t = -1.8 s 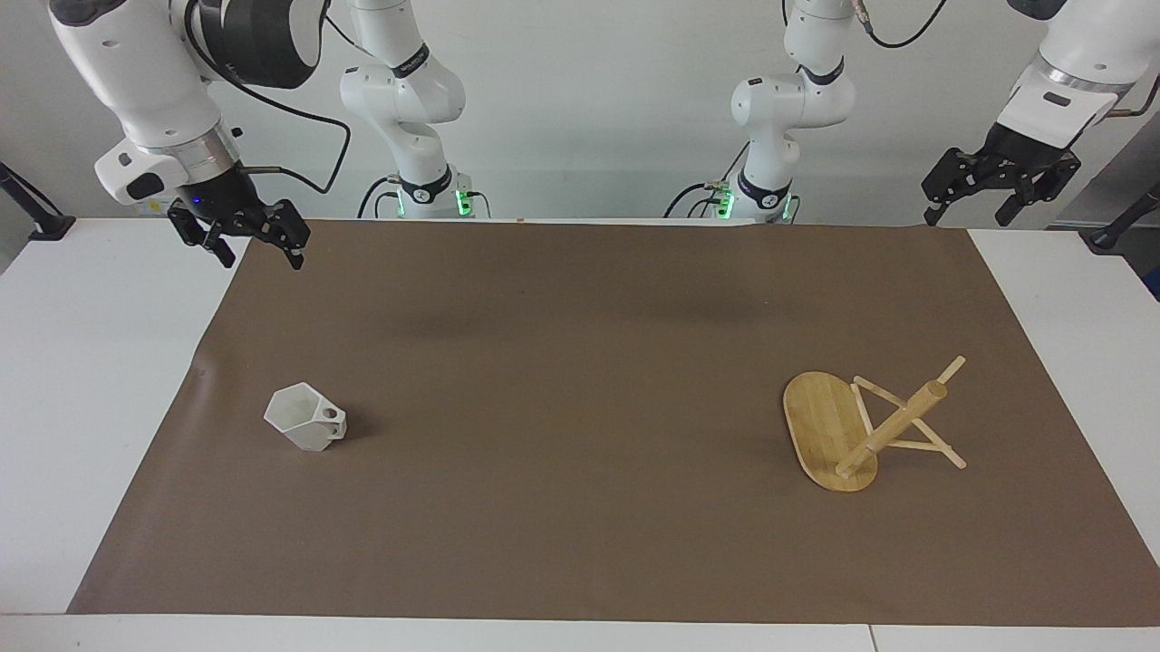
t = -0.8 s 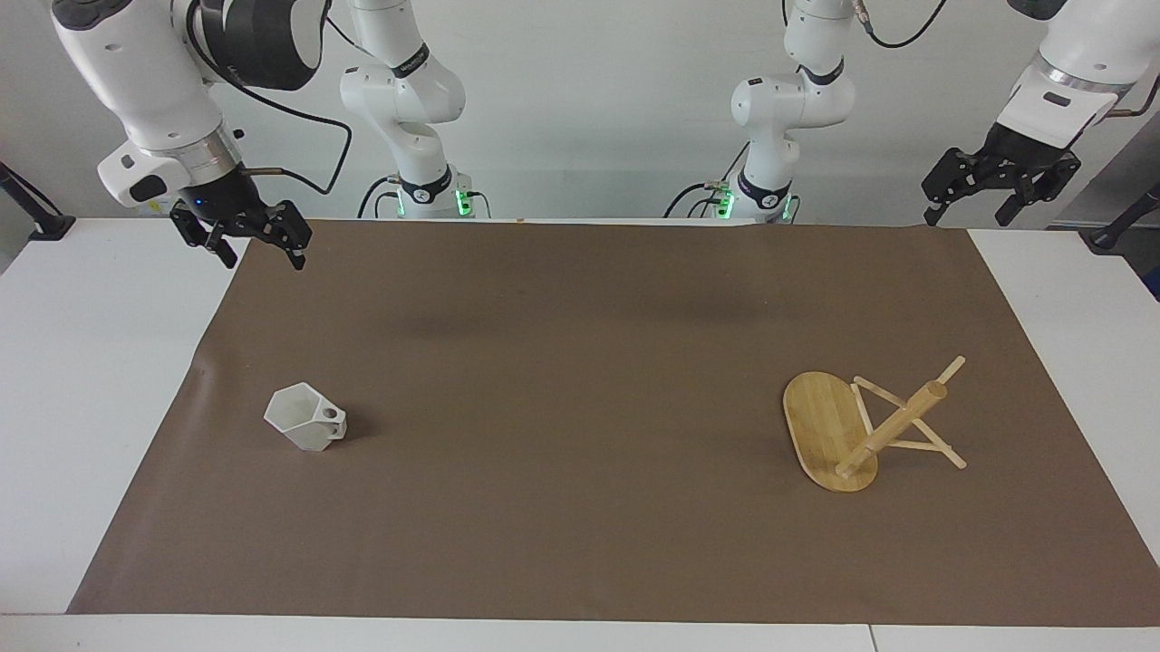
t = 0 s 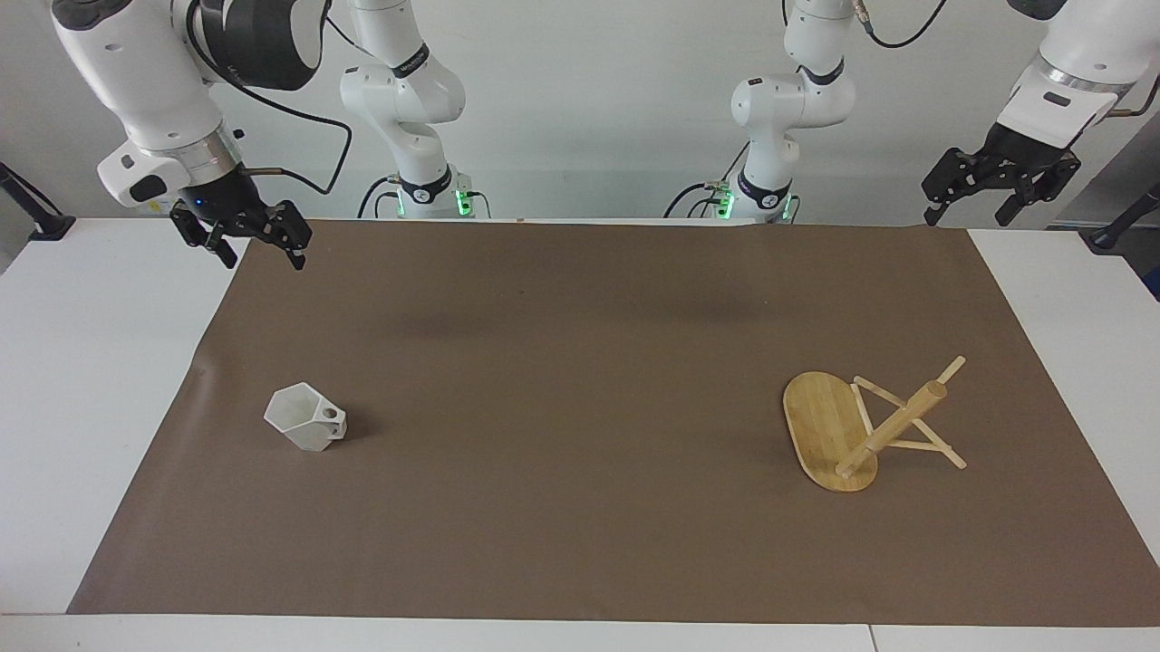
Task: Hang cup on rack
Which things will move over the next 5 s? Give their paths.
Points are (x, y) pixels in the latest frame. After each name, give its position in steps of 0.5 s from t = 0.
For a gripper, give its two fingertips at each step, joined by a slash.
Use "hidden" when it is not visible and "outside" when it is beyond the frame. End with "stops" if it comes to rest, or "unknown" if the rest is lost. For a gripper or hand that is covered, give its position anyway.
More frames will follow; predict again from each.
robot's right gripper: (235, 264)/(298, 265) (235, 264)/(298, 265) (227, 283)/(292, 284) (220, 340)/(284, 341) (217, 392)/(277, 392) (233, 428)/(290, 427) (232, 434)/(287, 432) (246, 432)/(287, 431) (272, 434)/(277, 434) (269, 434)/(274, 434) (287, 419)/(293, 418)

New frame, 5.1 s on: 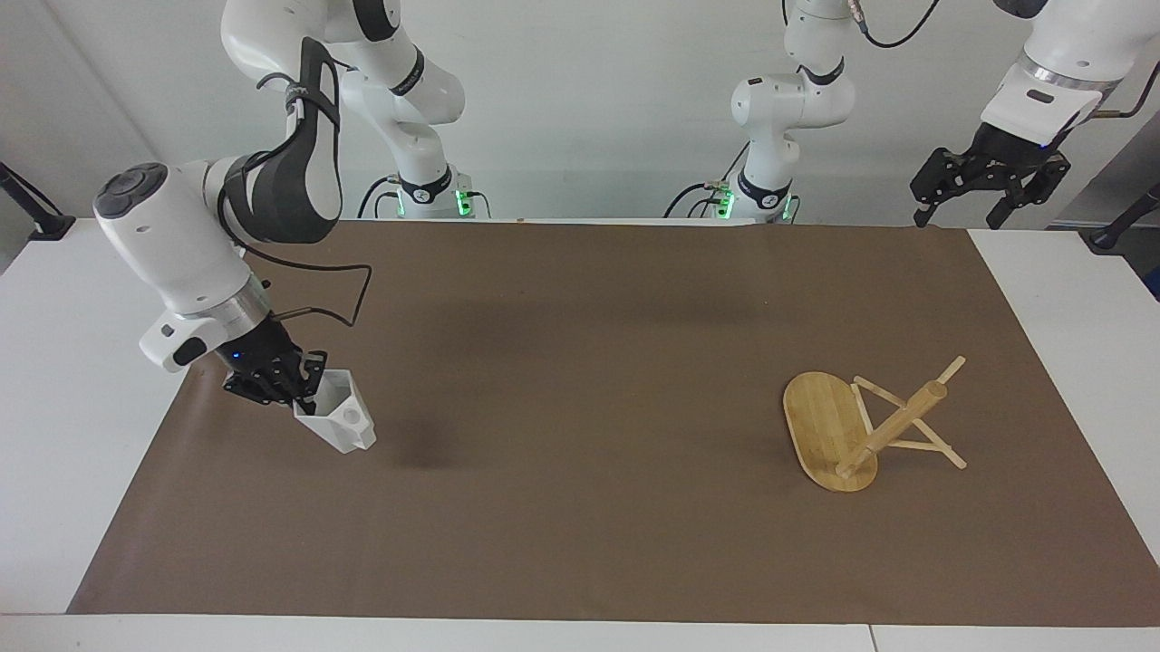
white hexagonal cup: (335, 409) (414, 369) (506, 321) (585, 305) (631, 288) (661, 280) (699, 270) (724, 269) (735, 260) stops
robot's left gripper: (924, 221)/(992, 222) (924, 221)/(992, 222) (904, 216)/(969, 219) (886, 221)/(943, 224) (878, 235)/(929, 233) (838, 244)/(897, 254) (819, 250)/(879, 289) (811, 252)/(850, 303) (791, 272)/(813, 324) (762, 270)/(777, 322) (751, 266)/(766, 318)
robot's right gripper: (304, 413)/(310, 412) (386, 374)/(391, 372) (482, 333)/(487, 330) (561, 314)/(565, 311) (598, 302)/(603, 299) (628, 298)/(632, 294) (664, 293)/(669, 289) (691, 285)/(695, 280) stops

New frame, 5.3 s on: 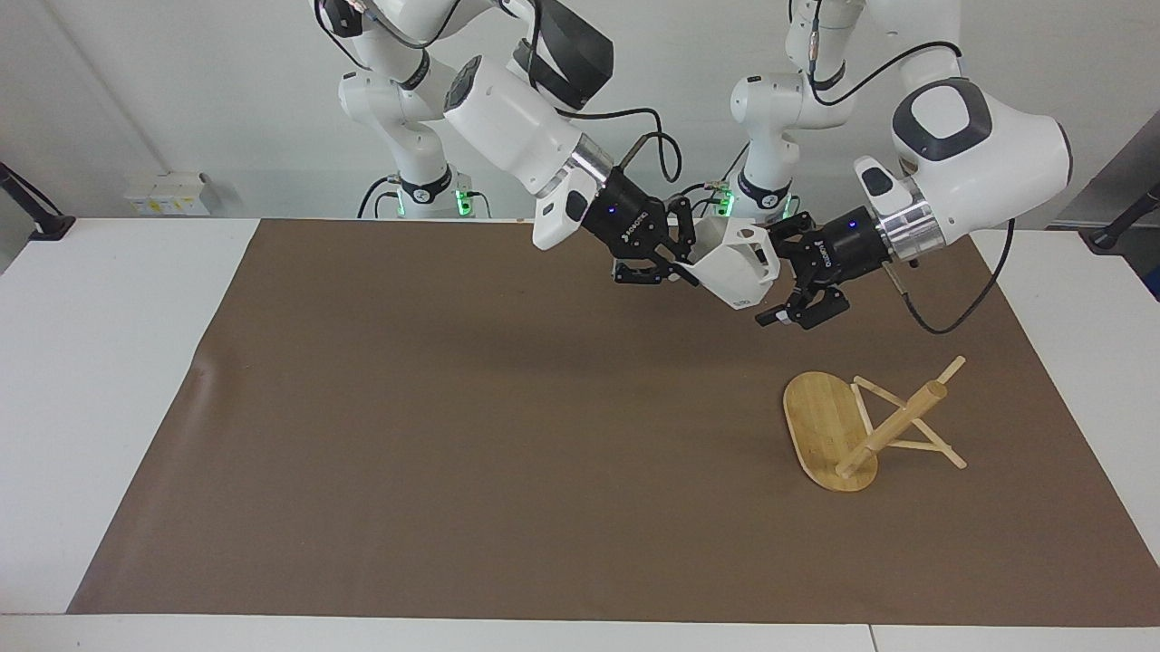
white hexagonal cup: (734, 264) (734, 264) (732, 264) (734, 261) (733, 260) (752, 275) (782, 311) (807, 353) (809, 371) (817, 381) (819, 390)
robot's left gripper: (743, 268)/(760, 320) (731, 267)/(746, 318) (726, 273)/(737, 313) (729, 269)/(740, 308) (735, 268)/(748, 307) (757, 280)/(774, 319) (782, 319)/(810, 355) (806, 348)/(844, 379) (792, 362)/(834, 387) (809, 370)/(855, 391) (808, 379)/(854, 399)
robot's right gripper: (696, 283)/(701, 278) (696, 283)/(701, 278) (694, 284)/(699, 280) (693, 285)/(702, 274) (677, 288)/(700, 262) (617, 292)/(647, 261) (521, 284)/(570, 240) (378, 297)/(439, 273) (294, 301)/(361, 291) (250, 293)/(317, 288) (249, 280)/(313, 276)

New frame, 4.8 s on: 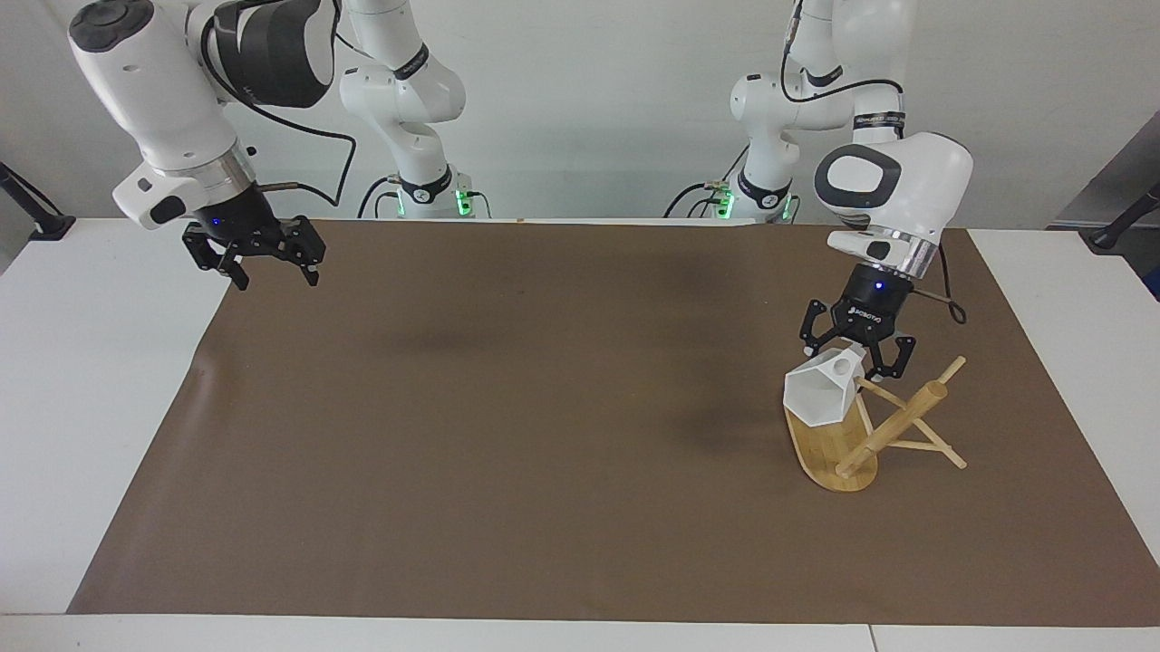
white hexagonal cup: (823, 386) (814, 395) (821, 400) (824, 400) (829, 400) (843, 402) (857, 411) (865, 413) (868, 415) (866, 417) (865, 424)
robot's left gripper: (811, 375)/(857, 395) (801, 383)/(846, 402) (804, 387)/(848, 404) (806, 388)/(852, 404) (809, 388)/(854, 404) (820, 390)/(867, 405) (829, 399)/(875, 411) (830, 400)/(875, 411) (832, 401)/(876, 411) (832, 401)/(878, 411) (835, 396)/(894, 408)
robot's right gripper: (247, 285)/(312, 281) (254, 276)/(318, 272) (254, 274)/(316, 275) (254, 275)/(315, 275) (254, 277)/(316, 278) (277, 277)/(340, 275) (258, 276)/(320, 276) stops

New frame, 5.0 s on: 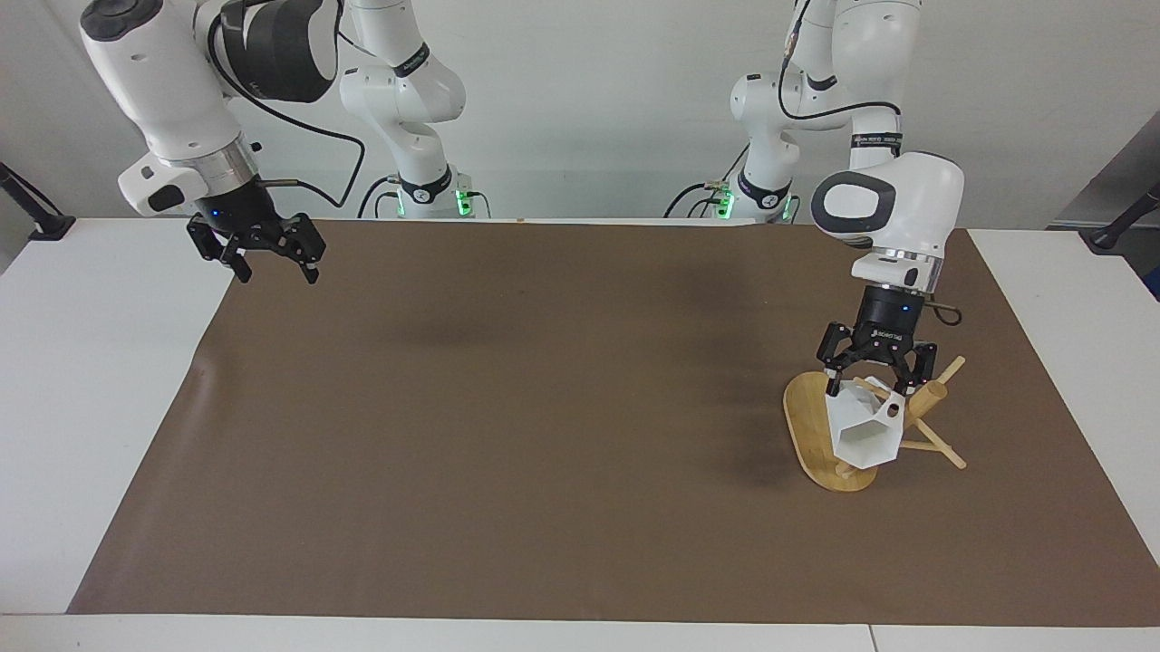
robot's left gripper: (835, 396)/(894, 408) (851, 392)/(913, 407) (896, 364)/(962, 383) (904, 321)/(968, 340) (893, 259)/(961, 267) (872, 226)/(943, 233) (868, 219)/(938, 227) (866, 217)/(936, 225) (899, 220)/(967, 226) stops

